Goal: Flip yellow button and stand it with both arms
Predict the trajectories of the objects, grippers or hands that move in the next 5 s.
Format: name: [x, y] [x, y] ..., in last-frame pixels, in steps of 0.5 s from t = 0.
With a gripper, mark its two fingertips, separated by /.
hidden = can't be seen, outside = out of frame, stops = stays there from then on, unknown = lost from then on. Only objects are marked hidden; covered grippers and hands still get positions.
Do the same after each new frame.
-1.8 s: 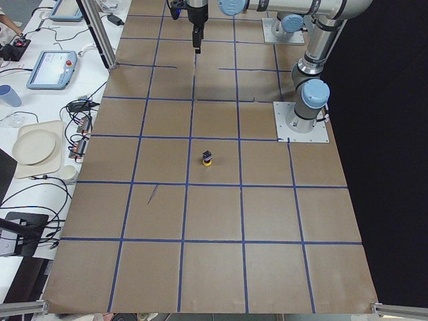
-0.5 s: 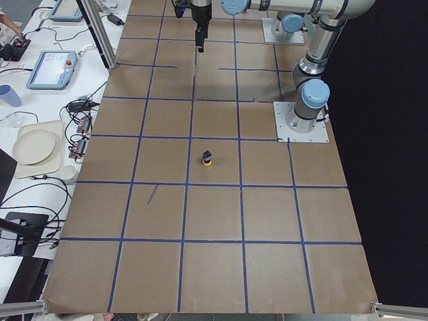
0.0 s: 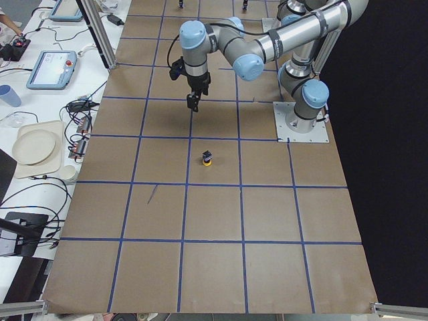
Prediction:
yellow push button with black body: [207, 159] [207, 159] [207, 159] [207, 159] [207, 159] [207, 159] [206, 157] [203, 147] [196, 97] [189, 46] hidden
robot's left gripper: [197, 111]/[206, 95] [198, 148]/[210, 135] [201, 165]/[214, 152] [201, 164]/[215, 152] [200, 162]/[215, 152] [201, 160]/[214, 151] [204, 159]/[211, 155] [201, 151]/[208, 147] [192, 103]/[199, 98] [185, 46]/[191, 41] [194, 8]/outside

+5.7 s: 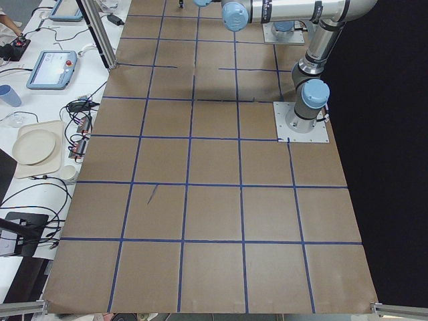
robot's left gripper: outside outside outside outside outside outside outside outside outside outside [195, 10]/outside

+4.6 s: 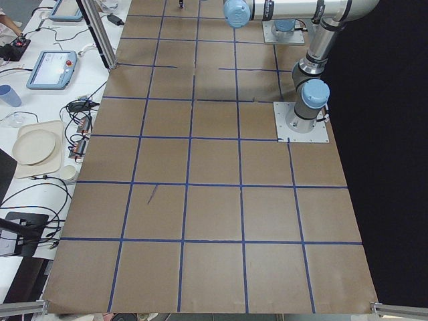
robot's left gripper: outside [193, 20]/outside [192, 49]/[195, 34] [191, 53]/[195, 40] [196, 52]/[200, 39] [195, 48]/[198, 34] stops
robot's right gripper: outside outside outside outside outside outside outside [214, 2]/[209, 1] [212, 5]/[207, 4] [213, 7]/[207, 6] [215, 4]/[205, 0]

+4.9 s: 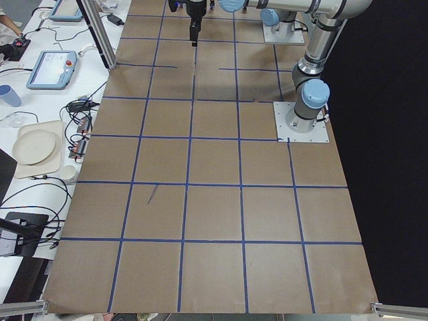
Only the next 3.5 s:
robot's right gripper: [215, 5]/[205, 2] outside outside outside outside stops

